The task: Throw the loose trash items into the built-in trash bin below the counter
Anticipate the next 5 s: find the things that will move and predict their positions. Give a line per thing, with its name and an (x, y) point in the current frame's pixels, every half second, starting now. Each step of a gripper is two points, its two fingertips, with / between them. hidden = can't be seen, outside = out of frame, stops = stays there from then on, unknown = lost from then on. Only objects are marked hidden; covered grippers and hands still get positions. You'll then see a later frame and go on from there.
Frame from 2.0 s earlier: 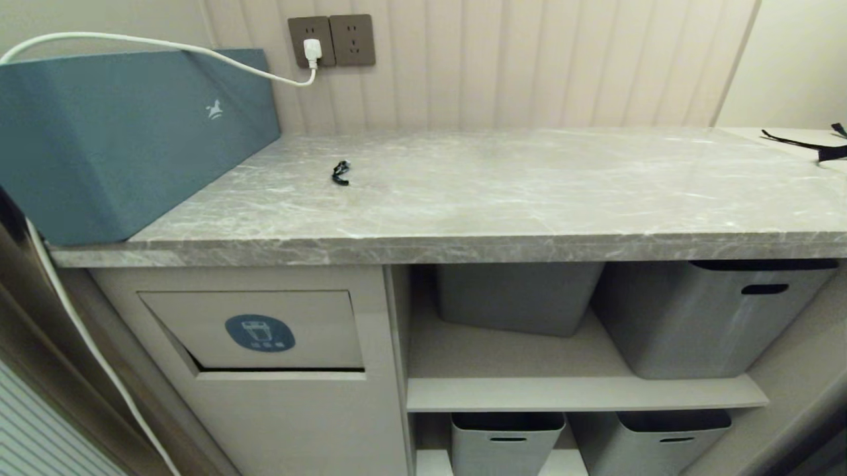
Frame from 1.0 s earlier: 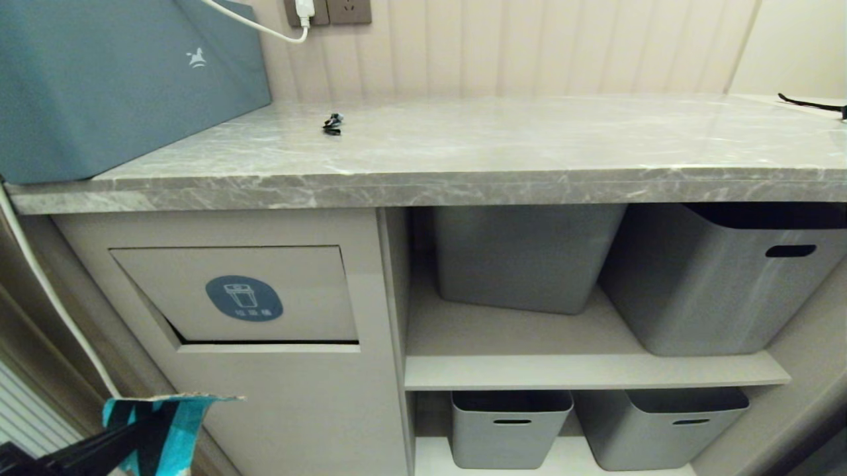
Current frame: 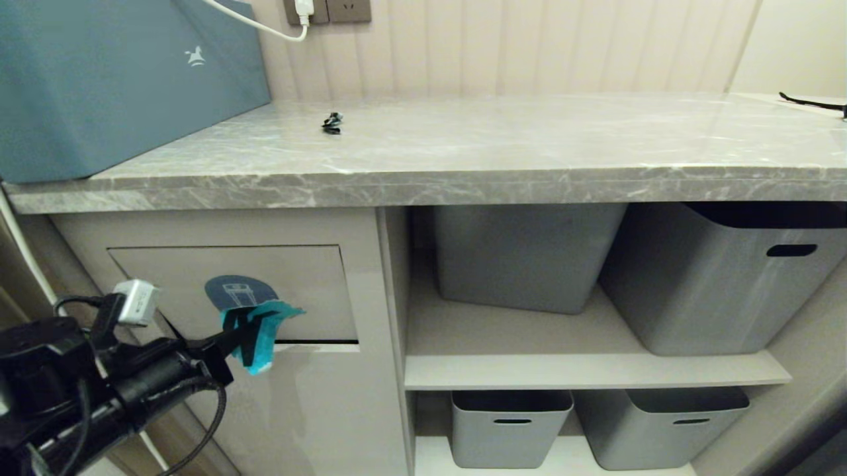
teal plastic wrapper: (257, 332) (269, 326) (282, 319) (293, 321) (305, 324) (324, 332) hidden hidden hidden hidden hidden
trash bin flap with blue label: (241, 295) (242, 290) (243, 285) (245, 281) (247, 276) (246, 283) (241, 294) (241, 294) (241, 295) (241, 295) (246, 306)
robot's left gripper: (260, 326)/(261, 326) (276, 323)/(277, 322) (284, 309)/(285, 309) (291, 295)/(292, 295) (287, 297)/(299, 292) (276, 313)/(307, 300) (246, 334)/(281, 321) (178, 345)/(180, 345) outside outside outside

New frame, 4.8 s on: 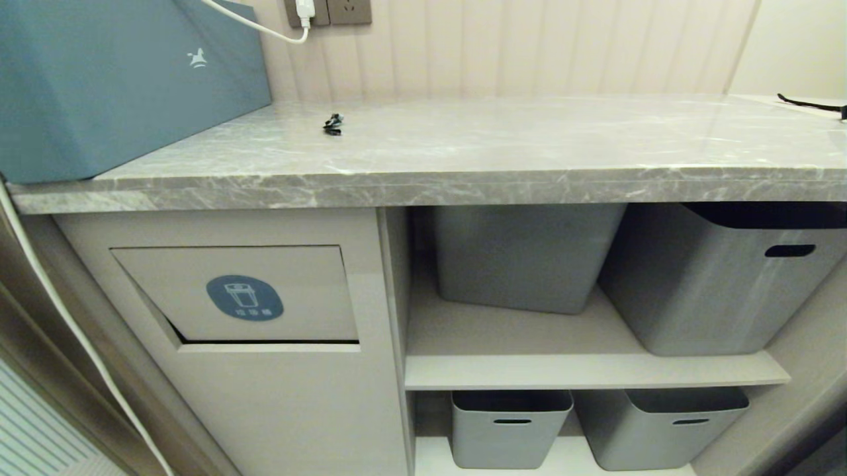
small dark wrapper strip: (332, 124) (338, 161) (346, 203) (353, 241) (359, 275) (363, 300) stops
trash bin flap with blue label: (241, 295) (254, 322) (268, 352) (280, 380) (292, 405) (301, 422) stops
robot's left gripper: outside outside outside outside outside outside outside (52, 473)/(53, 475) (223, 342)/(254, 359) (275, 311)/(324, 318) (319, 276)/(370, 274)

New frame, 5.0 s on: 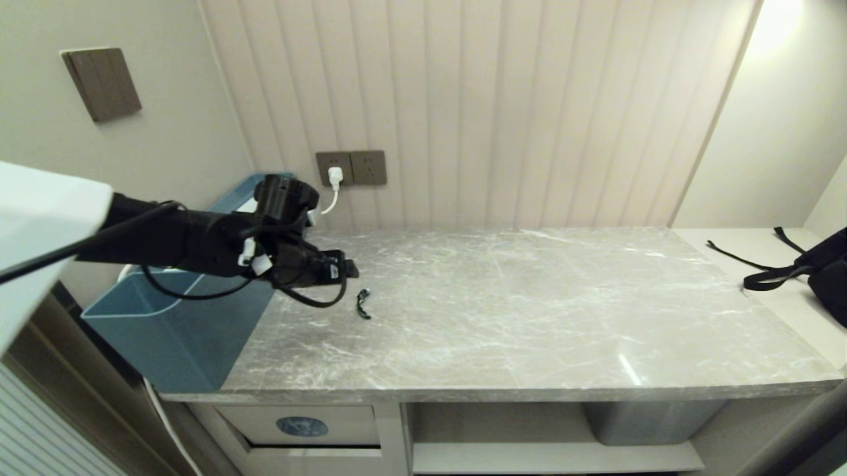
small dark wrapper strip: (363, 304) (363, 304) (363, 304) (363, 304) hidden hidden hidden hidden hidden (38, 413) hidden
robot's left gripper: (319, 276)/(370, 274) (359, 279)/(405, 275) (356, 286)/(402, 282) (356, 289)/(401, 285) (360, 291)/(392, 288) (376, 292)/(377, 291) (380, 287)/(381, 287) (366, 272)/(368, 272) (219, 285)/(221, 285) (69, 398)/(71, 398) outside

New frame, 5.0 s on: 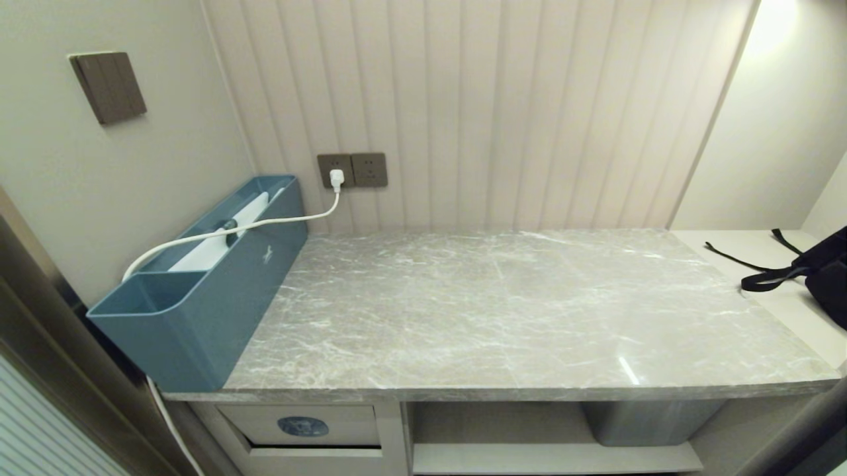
small dark wrapper strip: hidden hidden hidden hidden hidden hidden hidden hidden hidden (15, 471) (68, 441)
trash bin flap with blue label: (302, 426) (302, 426) (298, 418) (290, 400) (279, 378) (267, 351) (254, 322) (242, 296) stops
robot's left gripper: outside outside outside outside outside outside outside outside outside outside (165, 367)/(167, 367)

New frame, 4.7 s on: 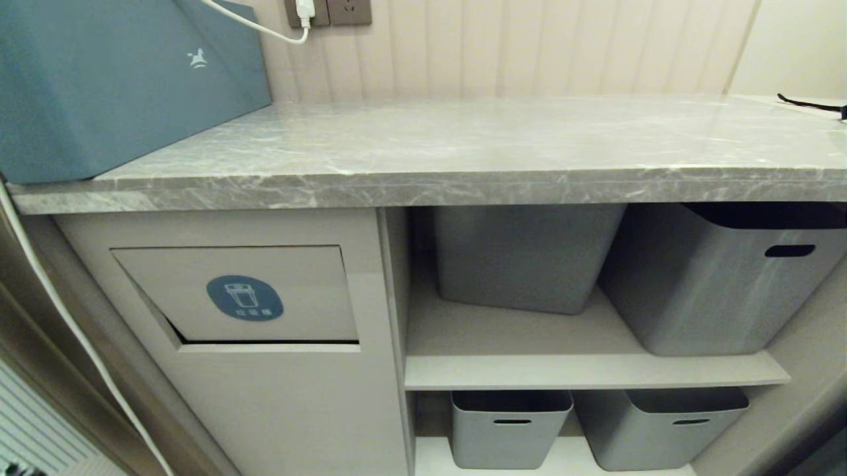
small dark wrapper strip: (15, 471) (95, 426) (175, 381) (251, 338) (269, 324) (286, 312) hidden hidden hidden hidden hidden
trash bin flap with blue label: (241, 295) (241, 295) (241, 295) (241, 294) (243, 288) (245, 281) (247, 278) (241, 291) stops
robot's left gripper: (43, 469)/(45, 471) (207, 345)/(208, 345) (259, 332)/(260, 332) (267, 334)/(268, 333) (287, 315)/(288, 315) (303, 309)/(304, 308) (295, 310)/(318, 300) (274, 342)/(310, 324) (243, 367)/(288, 346) (196, 409)/(253, 380) (111, 431)/(188, 429)

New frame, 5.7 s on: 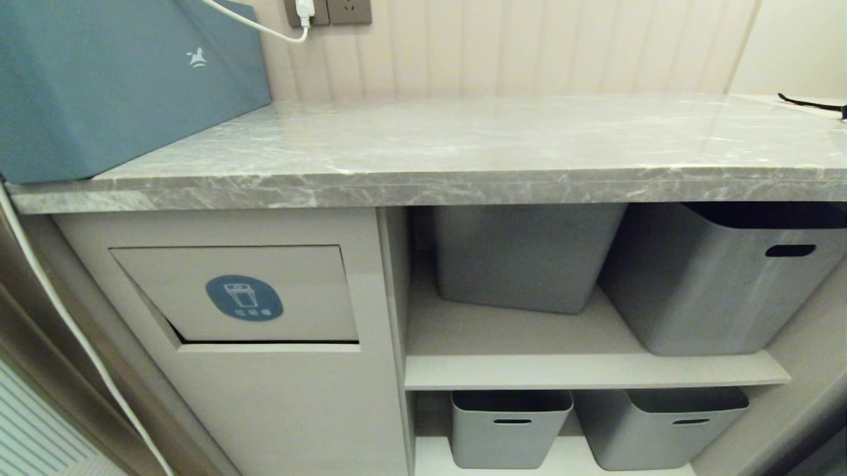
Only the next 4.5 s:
trash bin flap with blue label: (241, 295) (241, 295) (243, 293) (270, 262) (288, 239) (288, 239) (273, 222) (250, 204) (222, 182) (197, 167)

